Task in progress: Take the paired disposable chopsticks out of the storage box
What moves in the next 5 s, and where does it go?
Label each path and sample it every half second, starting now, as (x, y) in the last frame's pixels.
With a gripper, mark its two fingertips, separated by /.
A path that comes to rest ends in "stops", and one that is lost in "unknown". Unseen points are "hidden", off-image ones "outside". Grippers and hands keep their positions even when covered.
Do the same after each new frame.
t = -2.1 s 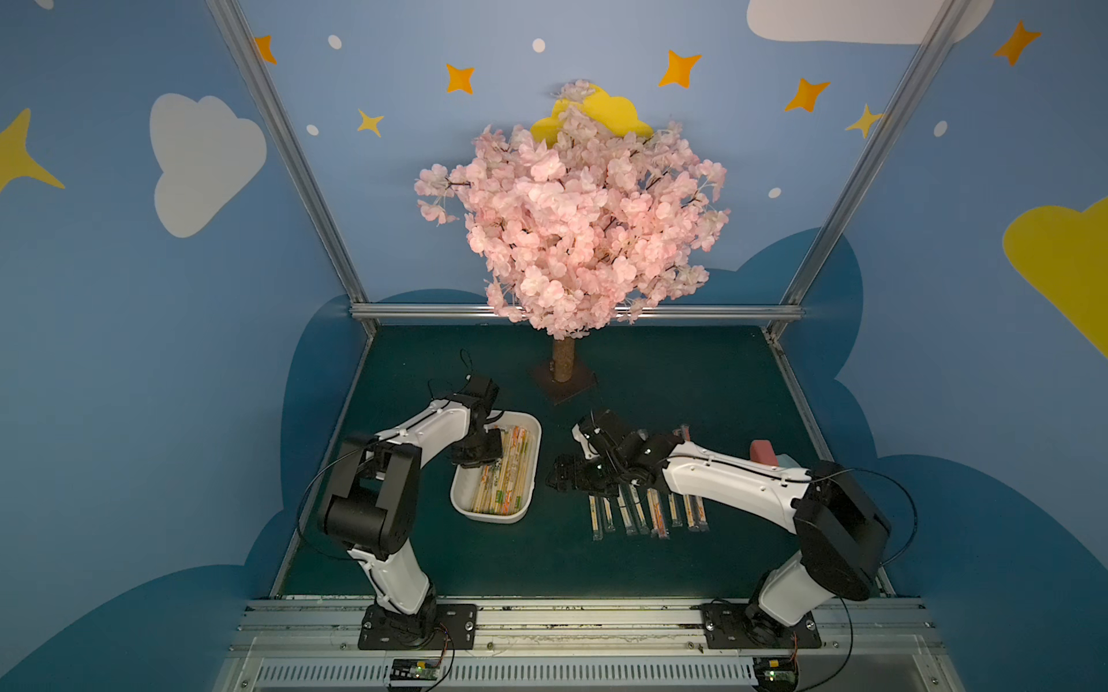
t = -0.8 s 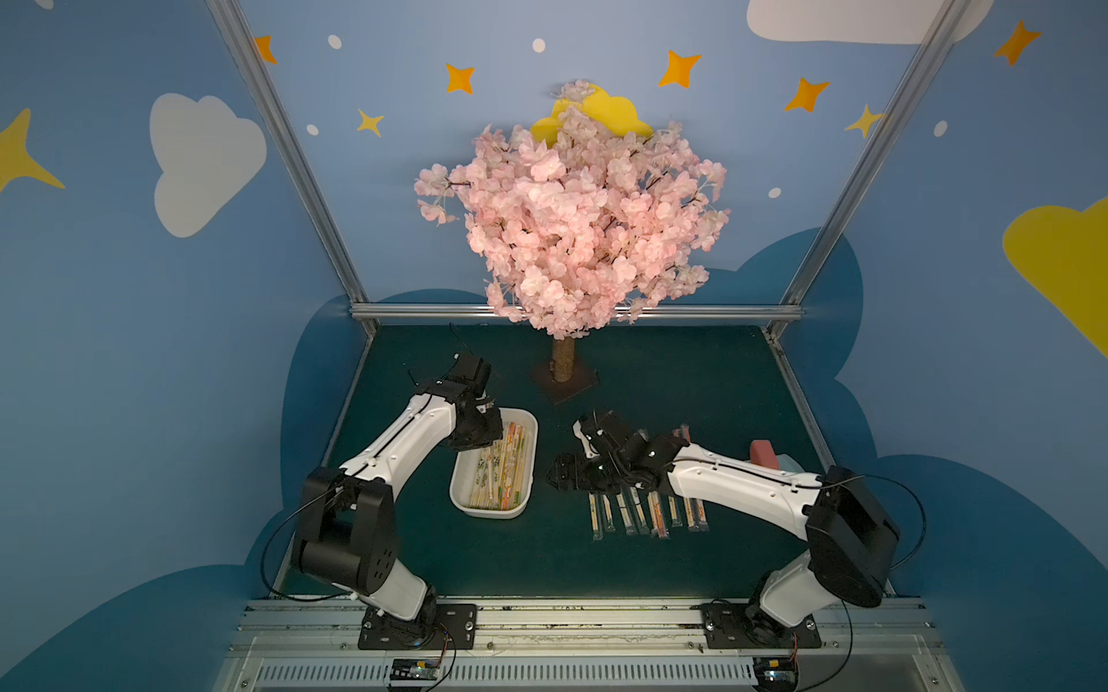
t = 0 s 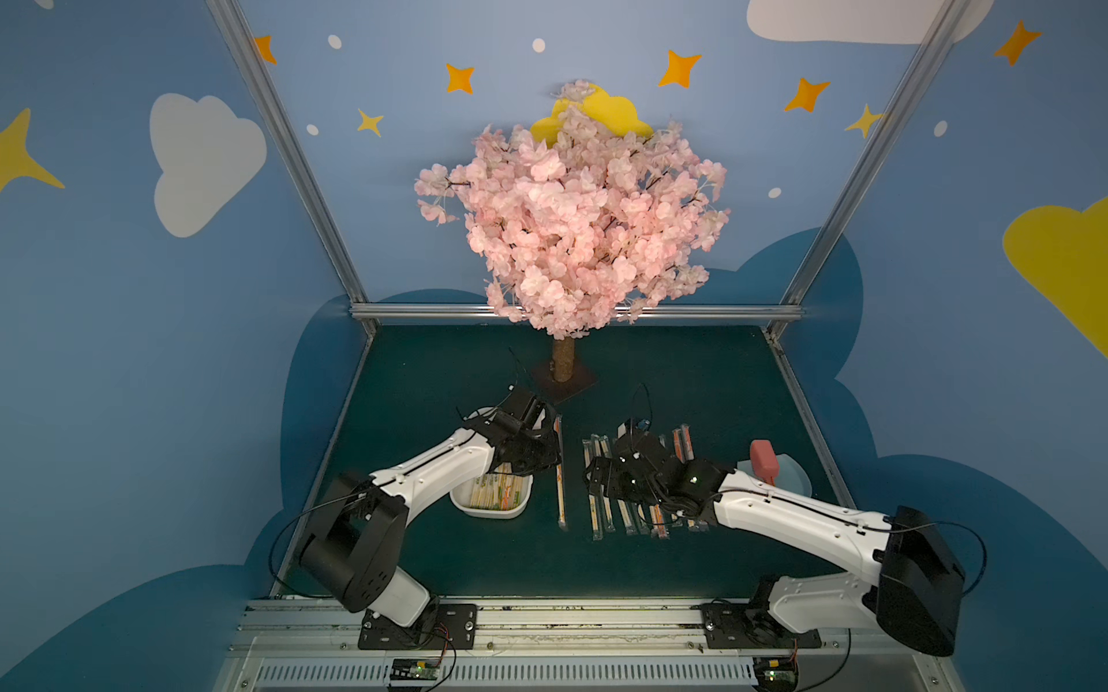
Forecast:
red-printed wrapped chopsticks: (561, 472) (569, 484) (575, 493) stops
clear-wrapped chopsticks: (499, 467) (500, 467) (501, 468) (502, 469) (502, 469) (502, 469) (502, 469) (500, 467) (503, 461) (516, 456) (545, 469)
left gripper: (557, 462)/(563, 460) (565, 471)/(570, 469) (570, 476)/(576, 473) (539, 462)/(549, 457) (505, 461)/(515, 455) (500, 469)/(511, 464) (502, 468)/(510, 464) (500, 461)/(505, 458) (502, 452)/(507, 449) (516, 450)/(521, 448) (545, 464)/(550, 463)
right gripper: (585, 486)/(589, 469) (585, 489)/(589, 472) (585, 491)/(588, 474) (576, 489)/(580, 471) (564, 488)/(567, 471) (559, 488)/(563, 471) (559, 488)/(563, 471) (558, 488)/(562, 471) (557, 488)/(560, 471) (560, 489)/(564, 472) (573, 493)/(577, 476)

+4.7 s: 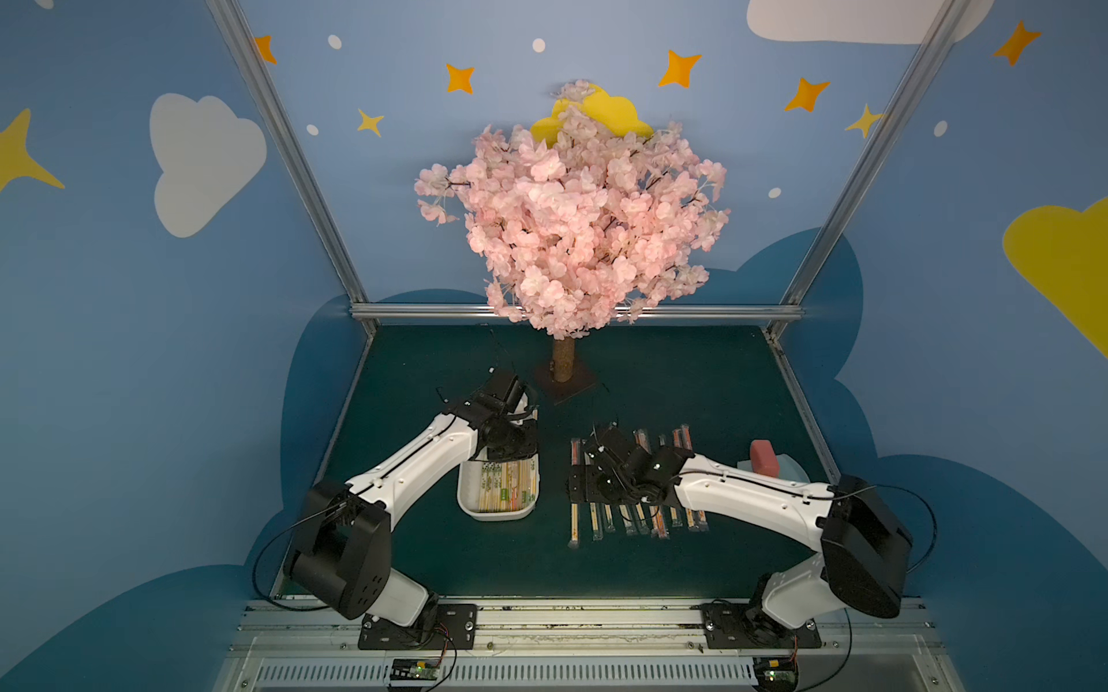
clear-wrapped chopsticks: (530, 458) (552, 475) (564, 485) stops
left gripper: (530, 455)/(535, 453) (552, 469)/(557, 467) (563, 477)/(570, 474) (551, 467)/(560, 464) (519, 457)/(529, 453) (500, 459)/(511, 455) (500, 460)/(511, 457) (501, 462)/(510, 458) (501, 458)/(506, 457) (497, 447)/(502, 446) (522, 454)/(527, 452)
right gripper: (568, 491)/(571, 474) (576, 494)/(580, 476) (582, 495)/(585, 477) (578, 493)/(581, 476) (562, 488)/(565, 470) (542, 481)/(546, 463) (533, 480)/(536, 463) (542, 485)/(546, 467) (544, 486)/(548, 469) (548, 487)/(552, 470) (557, 493)/(560, 475)

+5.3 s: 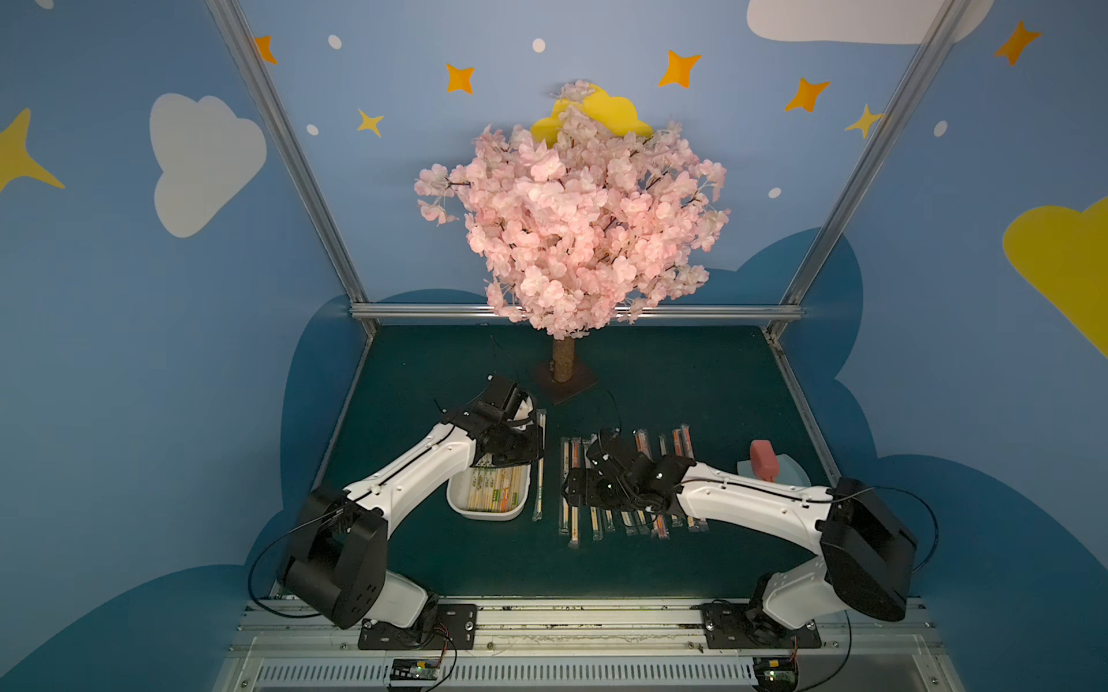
green-printed wrapped chopsticks: (540, 465) (547, 480) (552, 485) stops
left gripper: (538, 458)/(544, 457) (547, 473)/(552, 471) (548, 472)/(555, 469) (530, 460)/(539, 456) (502, 450)/(512, 447) (499, 458)/(510, 454) (500, 460)/(510, 456) (500, 456)/(508, 454) (499, 453)/(505, 451) (505, 454)/(511, 452) (517, 458)/(522, 456)
right gripper: (563, 497)/(566, 479) (566, 498)/(569, 481) (567, 498)/(571, 481) (562, 498)/(566, 480) (547, 490)/(551, 473) (534, 479)/(538, 462) (529, 476)/(533, 458) (527, 475)/(530, 458) (524, 474)/(527, 457) (531, 479)/(535, 462) (545, 487)/(549, 469)

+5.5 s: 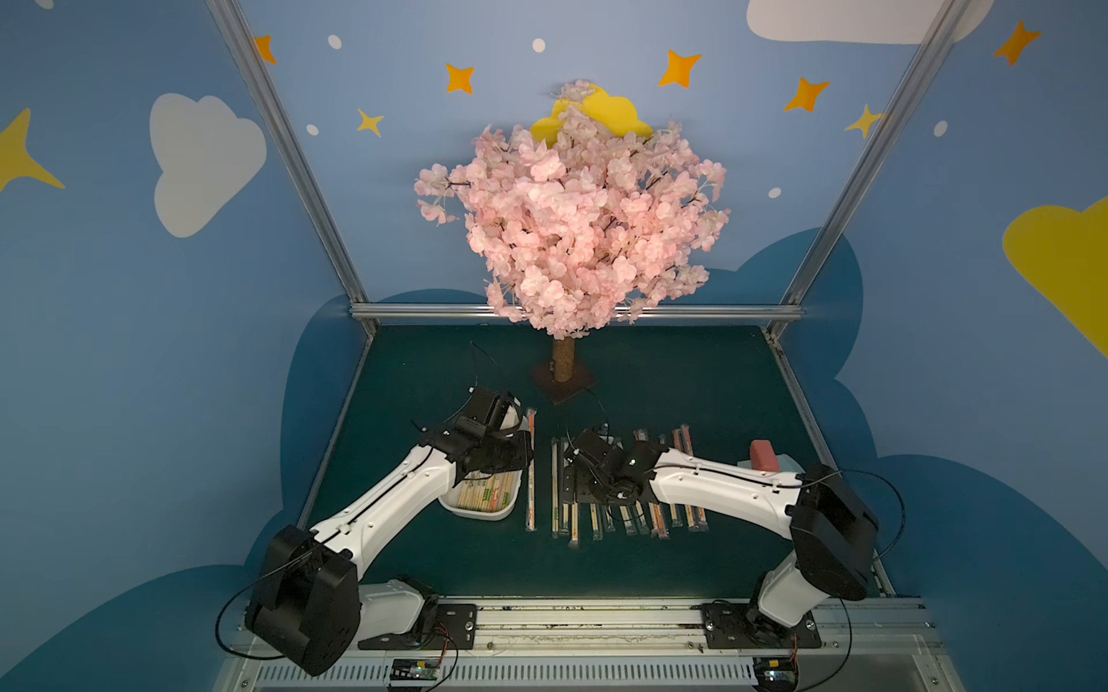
red-printed wrapped chopsticks: (532, 469) (537, 483) (542, 491) stops
left gripper: (528, 462)/(533, 460) (533, 473)/(538, 472) (538, 481)/(544, 479) (530, 467)/(538, 465) (521, 453)/(532, 450) (504, 460)/(514, 458) (505, 462)/(515, 460) (508, 462)/(515, 460) (505, 456)/(510, 455) (499, 447)/(508, 445) (499, 444)/(509, 442)

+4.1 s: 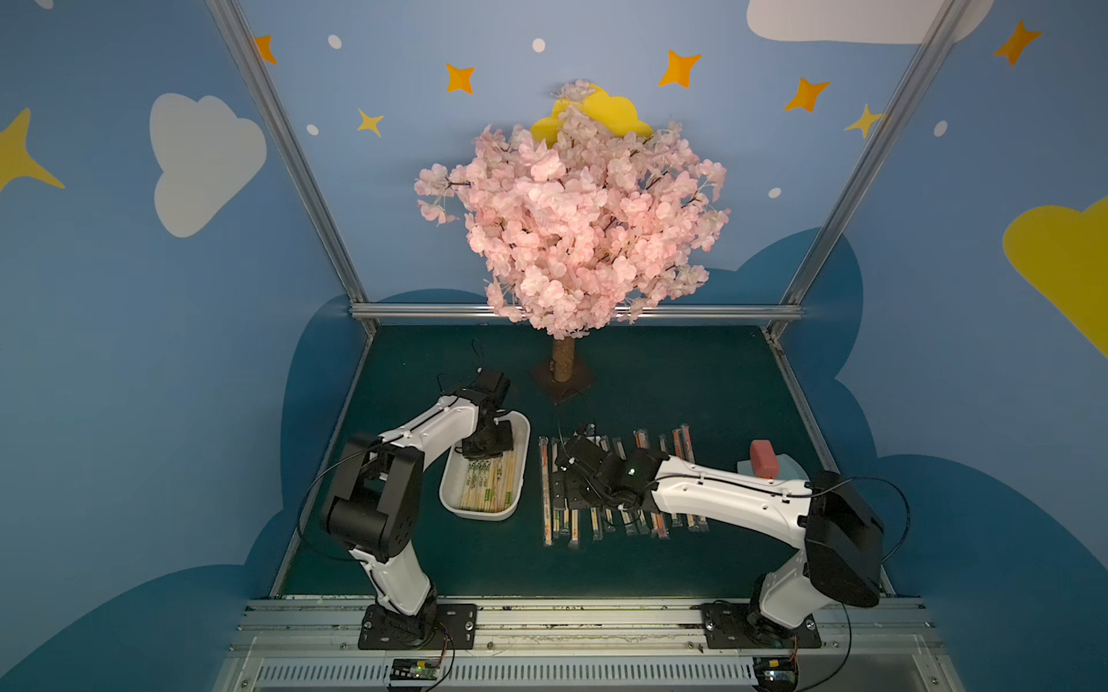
red-printed wrapped chopsticks: (502, 469) (502, 469) (502, 469) (502, 469) (502, 469) (501, 463) (502, 455) (519, 478) (533, 497) stops
left gripper: (504, 455)/(509, 453) (498, 445)/(508, 443) (500, 444)/(510, 443) (502, 443)/(512, 441) (504, 443)/(509, 441) (502, 433)/(508, 431) (504, 424)/(509, 422) (519, 448)/(524, 446) (531, 468)/(536, 466) (528, 469)/(538, 465) (512, 443)/(523, 439)

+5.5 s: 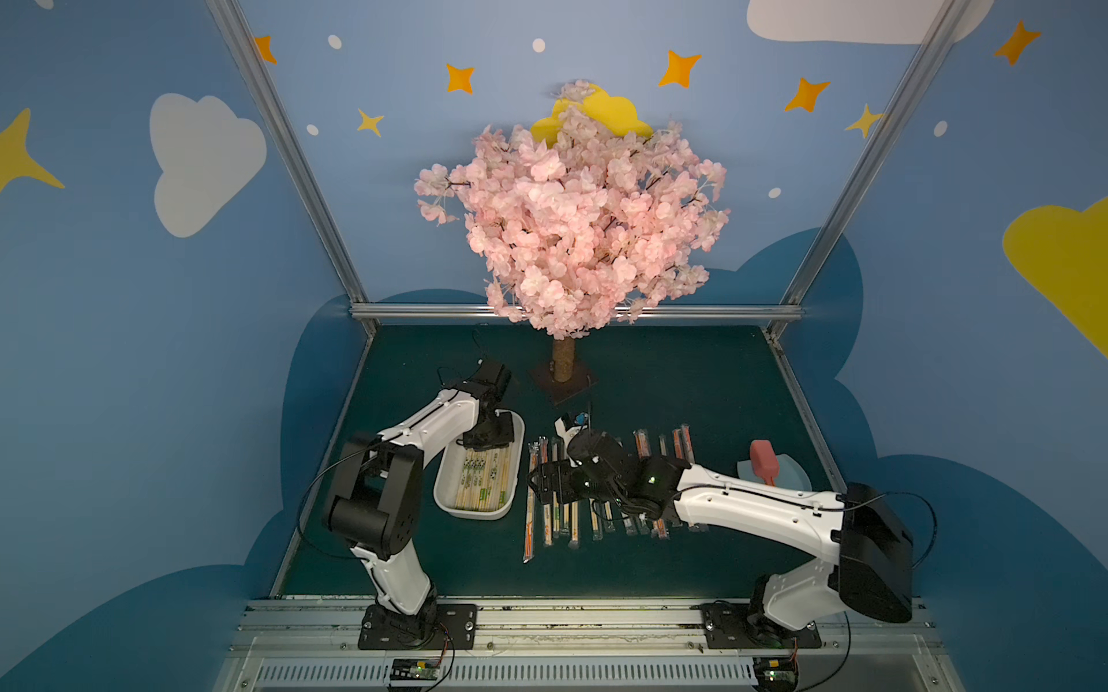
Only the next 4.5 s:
pale wrapped chopsticks: (500, 469) (500, 469) (500, 469) (497, 465) (509, 463) (529, 471) (525, 489) (516, 500) stops
left gripper: (500, 448)/(511, 445) (502, 451)/(512, 448) (503, 452)/(510, 450) (500, 444)/(505, 443) (508, 441)/(513, 439) (526, 451)/(531, 449) (525, 470)/(530, 468) (516, 477)/(525, 476) (514, 460)/(525, 457) (496, 450)/(506, 446)

